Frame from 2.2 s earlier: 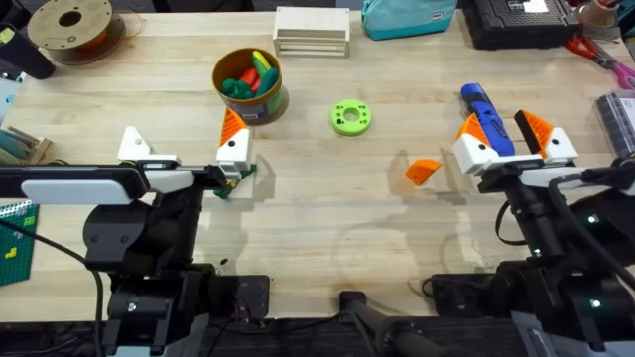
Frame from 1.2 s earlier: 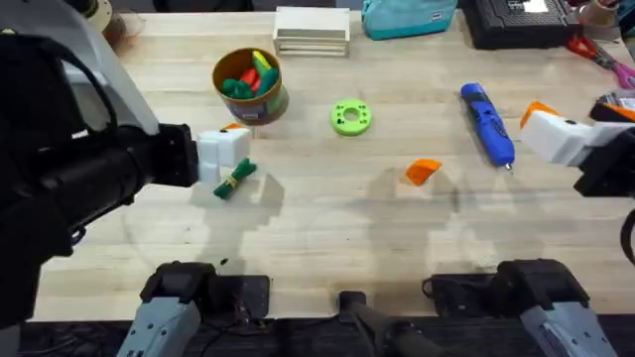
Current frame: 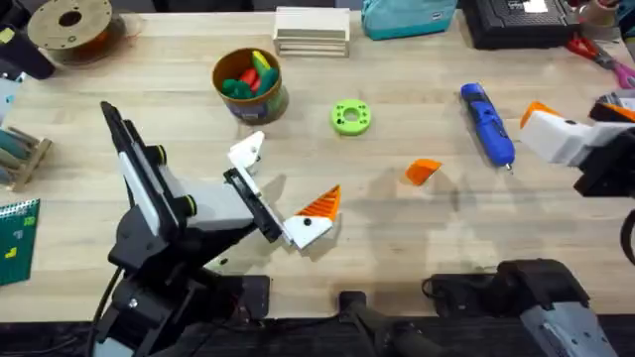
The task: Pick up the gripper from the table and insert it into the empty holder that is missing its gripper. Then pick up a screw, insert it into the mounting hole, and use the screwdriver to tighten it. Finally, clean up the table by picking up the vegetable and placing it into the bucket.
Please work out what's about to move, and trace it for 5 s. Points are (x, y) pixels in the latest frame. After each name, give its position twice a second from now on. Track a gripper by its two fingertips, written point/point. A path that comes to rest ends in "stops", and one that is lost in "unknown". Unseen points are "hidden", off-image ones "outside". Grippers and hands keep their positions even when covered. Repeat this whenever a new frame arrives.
orange gripper finger piece: (423, 172) (423, 172) hidden hidden hidden (426, 123) (373, 137) (311, 154) (284, 151) (271, 144) (261, 142)
left gripper: (262, 132)/(339, 184) (261, 131)/(338, 183) (261, 131)/(338, 182) (261, 131)/(338, 182) (261, 131)/(338, 182) (261, 131)/(338, 182) (261, 131)/(338, 182) (261, 131)/(338, 182) (260, 130)/(338, 181) (254, 128)/(334, 176) (246, 126)/(328, 168)
right gripper: (534, 102)/(598, 102) (535, 101)/(597, 105) (484, 133)/(526, 129) (421, 173)/(439, 159) (413, 159)/(422, 151) (419, 131)/(422, 135) (370, 134)/(374, 144) (313, 150)/(320, 161) (289, 147)/(298, 157) (273, 139)/(283, 150) (261, 136)/(272, 148)

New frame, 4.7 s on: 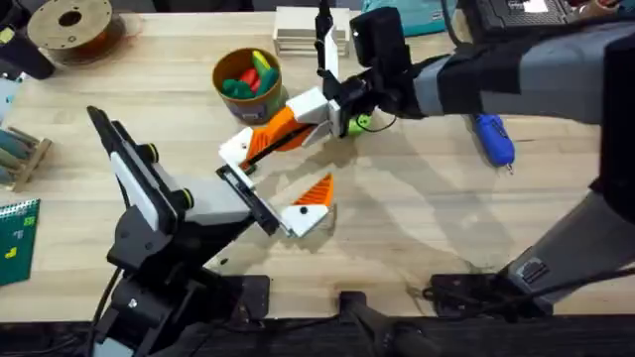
orange gripper finger piece: (266, 143) (258, 141) (263, 142) (271, 148) (292, 162) (292, 162) (292, 162) (292, 162) (292, 161) (287, 157) (282, 154)
left gripper: (251, 127)/(331, 173) (243, 126)/(326, 166) (250, 127)/(331, 173) (258, 130)/(336, 181) (320, 156)/(348, 210) (320, 156)/(348, 210) (320, 156)/(348, 210) (320, 156)/(348, 210) (320, 155)/(348, 210) (315, 149)/(346, 205) (308, 144)/(344, 200)
right gripper: (266, 137)/(276, 149) (258, 136)/(269, 147) (263, 137)/(273, 149) (262, 136)/(278, 149) (258, 123)/(271, 146) (315, 69)/(322, 98) (315, 129)/(330, 146) (300, 148)/(311, 155) (297, 159)/(304, 165) (293, 156)/(301, 163) (287, 151)/(296, 159)

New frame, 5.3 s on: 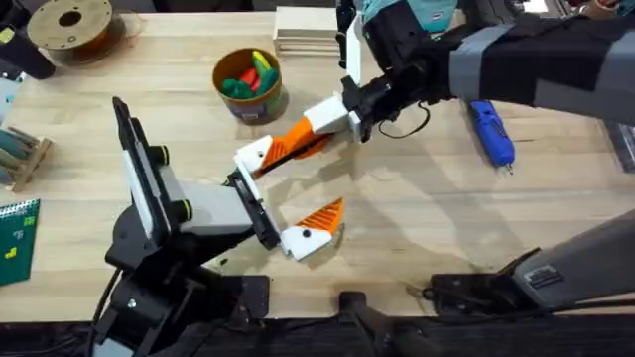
orange gripper finger piece: (279, 152) (279, 152) (295, 165) stops
left gripper: (305, 141)/(343, 197) (305, 141)/(343, 197) (323, 161)/(350, 219) stops
right gripper: (284, 148)/(293, 157) (284, 148)/(293, 157) (279, 145)/(291, 155) (281, 135)/(300, 148) (310, 105)/(344, 108) (320, 124)/(351, 115) (326, 131)/(347, 115) (332, 124)/(344, 116) (336, 121)/(341, 117) (336, 121)/(341, 117) (333, 103)/(338, 100)

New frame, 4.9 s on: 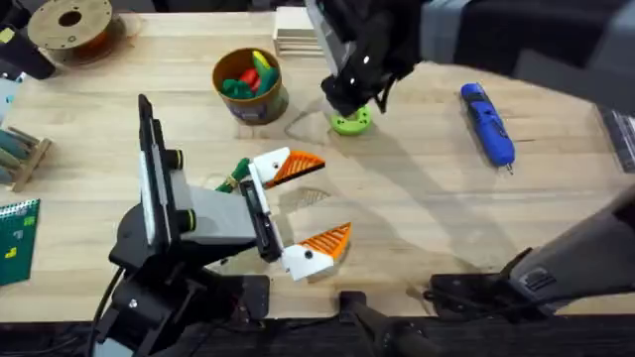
small black screw: hidden (325, 84) (299, 117) (292, 118) hidden hidden hidden hidden hidden hidden (277, 165)
right gripper: (335, 108)/(340, 105) (321, 81)/(327, 80) (295, 114)/(301, 113) (287, 115)/(294, 113) (281, 126)/(288, 124) (276, 143)/(283, 141) (272, 161)/(279, 159) stops

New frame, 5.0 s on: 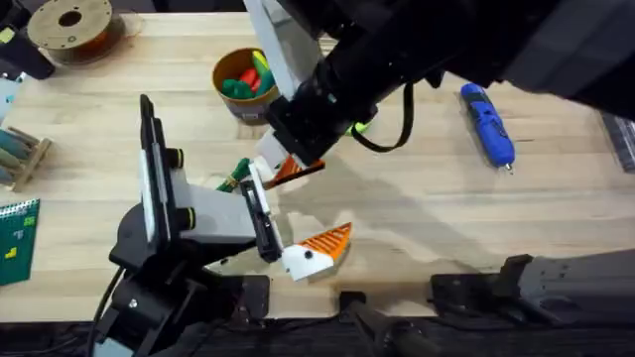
orange gripper finger piece: (296, 167) (296, 167) (297, 168) (297, 168) (297, 168) (299, 173) (309, 193) stops
small black screw: (277, 165) (277, 165) (277, 166) (277, 166) (277, 166) (279, 171) (286, 193) stops
left gripper: (325, 166)/(351, 222) (325, 166)/(351, 222) (326, 167)/(352, 223) (326, 167)/(352, 223) (326, 167)/(352, 222) (329, 172)/(350, 217) (338, 191)/(339, 197) stops
right gripper: (273, 164)/(280, 162) (273, 164)/(280, 162) (272, 169)/(281, 166) (293, 170)/(303, 162) (315, 171)/(325, 159) (381, 207)/(409, 159) (406, 258)/(419, 189) (407, 227)/(422, 168) (452, 126)/(473, 99) (466, 117)/(491, 98) (464, 120)/(488, 104)

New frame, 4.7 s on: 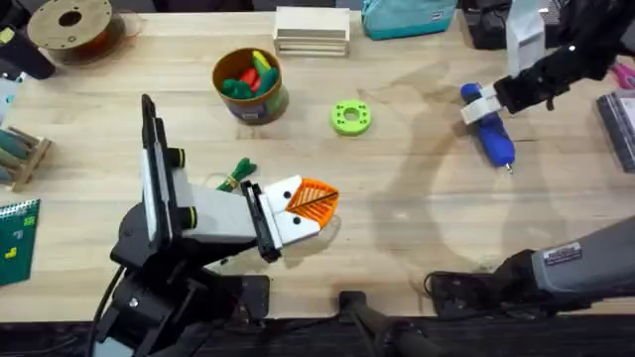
blue electric screwdriver: (488, 125) (489, 125) (492, 124) (509, 108) (502, 62) (350, 53) (281, 72) (267, 82) (259, 91) (260, 95) (261, 99)
right gripper: (465, 124)/(490, 105) (464, 117)/(486, 103) (466, 108)/(485, 100) (485, 86)/(504, 78) (483, 31)/(500, 23) (335, 7)/(352, 0) (248, 27)/(269, 2) (233, 60)/(255, 12) (227, 74)/(248, 24) (228, 81)/(249, 29) (230, 88)/(249, 34)

